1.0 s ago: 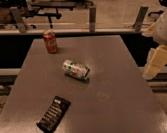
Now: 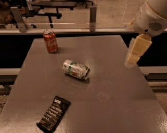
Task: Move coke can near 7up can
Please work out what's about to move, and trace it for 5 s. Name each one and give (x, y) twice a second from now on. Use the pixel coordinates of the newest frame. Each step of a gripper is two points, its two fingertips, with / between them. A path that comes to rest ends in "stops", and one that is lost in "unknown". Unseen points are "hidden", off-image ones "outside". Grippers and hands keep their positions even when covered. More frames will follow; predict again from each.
robot gripper: (129, 66)/(128, 57) (108, 55)/(108, 47) (90, 48)/(91, 41) (75, 45)/(76, 38) (62, 44)/(64, 36) (57, 44)/(60, 36) (53, 44)/(55, 36) (49, 44)/(52, 36) (47, 44)/(50, 36) (45, 44)/(48, 36) (45, 43)/(47, 38)

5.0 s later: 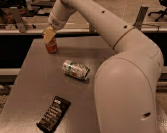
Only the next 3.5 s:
red coke can: (50, 42) (52, 40) (53, 43) (54, 47) (56, 52) (55, 55) (56, 57) (56, 58)
robot gripper: (45, 43)/(47, 38) (47, 41)/(49, 36) (49, 44)/(51, 39) (51, 49)/(53, 43) (53, 54)/(55, 47) (52, 57)/(54, 50) (53, 61)/(54, 50) (53, 65)/(55, 50)

